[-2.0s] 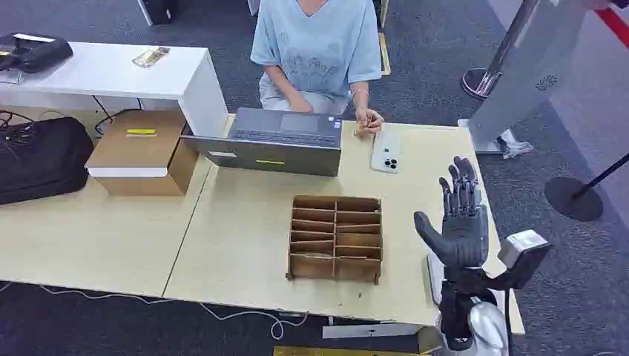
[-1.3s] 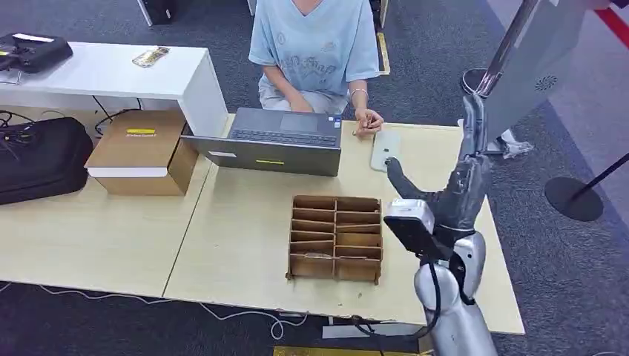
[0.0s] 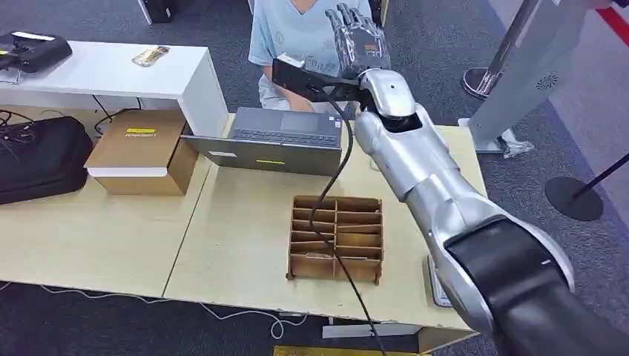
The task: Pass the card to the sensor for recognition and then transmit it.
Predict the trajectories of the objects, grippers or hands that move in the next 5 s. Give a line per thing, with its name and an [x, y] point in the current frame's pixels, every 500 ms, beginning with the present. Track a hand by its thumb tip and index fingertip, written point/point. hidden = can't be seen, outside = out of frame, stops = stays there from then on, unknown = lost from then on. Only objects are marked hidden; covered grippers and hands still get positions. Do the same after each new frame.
gold card: hidden hidden [360, 62] [361, 61] [362, 60] [362, 59] [361, 58] [356, 55] [352, 55] [379, 94] [458, 156]
robot hand: [316, 67]/[329, 11] [331, 72]/[347, 19] [343, 75]/[354, 28] [344, 75]/[354, 28] [345, 75]/[355, 28] [349, 73]/[355, 33] [353, 68]/[356, 43] [351, 62]/[356, 39] [351, 57]/[361, 35] [389, 91]/[403, 77] [469, 153]/[482, 145]
human hand on the right: outside [358, 108]/[364, 113] [355, 69]/[362, 67] [354, 68]/[361, 66] [353, 67]/[359, 65] [350, 66]/[358, 63] [347, 64]/[356, 60] outside outside [354, 109]/[359, 106] [358, 119]/[364, 123]

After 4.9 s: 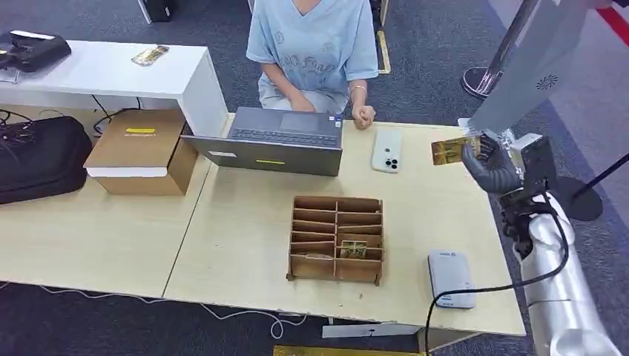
gold card: [456, 149] [468, 183] [481, 216] [490, 231] [489, 232] [487, 234] [486, 237] [482, 244] [479, 251] [473, 254] [459, 250]
robot hand: [467, 147]/[480, 139] [479, 181]/[490, 171] [491, 215]/[501, 203] [500, 230]/[510, 217] [499, 231]/[510, 217] [497, 233]/[507, 219] [495, 235]/[504, 222] [492, 242]/[500, 229] [488, 248]/[496, 236] [481, 251]/[491, 239] [468, 247]/[476, 235]

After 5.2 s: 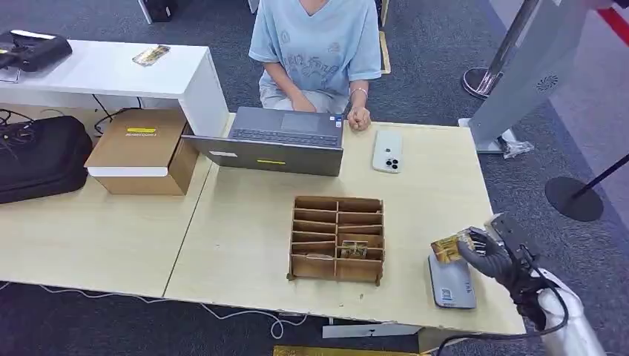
gold card: [452, 247] [449, 246] [451, 249] [455, 255] [461, 260] [463, 265] [462, 270] [463, 274] stops
robot hand: [461, 244]/[468, 232] [457, 243]/[465, 231] [460, 246]/[467, 234] [464, 252]/[472, 240] [469, 257]/[478, 245] [471, 261]/[479, 249] [470, 266]/[478, 254] [470, 269]/[477, 256] stops

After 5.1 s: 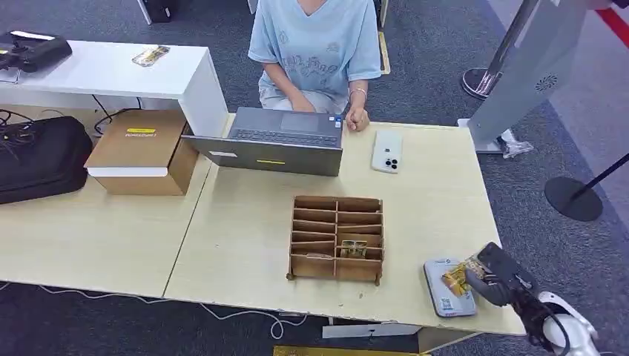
gold card: [462, 276] [451, 253] [457, 199] [425, 138] [373, 84] [335, 75] [297, 67] [302, 65] [308, 65] [316, 74] [336, 98]
robot hand: [468, 273]/[475, 260] [459, 250]/[468, 237] [462, 201]/[475, 187] [430, 144]/[438, 128] [377, 93]/[377, 74] [339, 83]/[337, 61] [300, 74]/[296, 49] [300, 74]/[299, 48] [304, 73]/[306, 45] [305, 65]/[314, 26] [312, 52]/[334, 10]
human hand on the left: [314, 108]/[310, 115] [314, 108]/[310, 115] [314, 108]/[309, 115] [308, 107]/[302, 114] [300, 106]/[294, 113] [300, 106]/[294, 113] [300, 106]/[294, 113] [303, 106]/[297, 113] stops
human hand on the right: [350, 120]/[355, 125] [350, 120]/[355, 125] [351, 121]/[356, 126] [350, 122]/[356, 128] [344, 119]/[350, 125] [318, 102]/[323, 104] [292, 85]/[297, 83] [300, 78]/[306, 77] [307, 75]/[313, 76] [313, 82]/[319, 85] [334, 102]/[340, 105]

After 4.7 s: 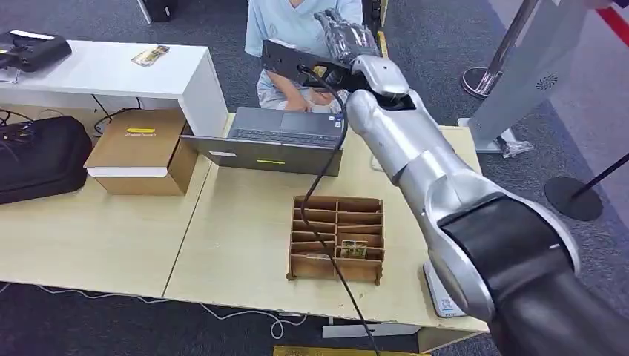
gold card: [320, 79] [347, 111] [362, 130] stops
robot hand: [306, 61]/[317, 15] [317, 46]/[345, 6] [345, 58]/[370, 25] [394, 126]/[404, 96] [419, 189]/[440, 155] [411, 218]/[442, 173] [404, 247]/[445, 191] [398, 261]/[427, 203] [392, 267]/[413, 207] [382, 263]/[405, 202] [368, 261]/[387, 203]
human hand on the right: [317, 88]/[323, 90] [345, 111]/[350, 115] [360, 126]/[365, 130] stops

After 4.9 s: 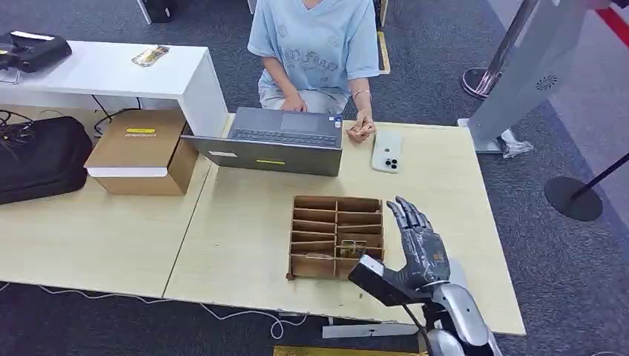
robot hand: [370, 261]/[388, 203] [364, 261]/[382, 204] [359, 261]/[376, 205] [354, 262]/[369, 206] [352, 261]/[365, 206] [359, 255]/[363, 217] [358, 254]/[359, 220] stops

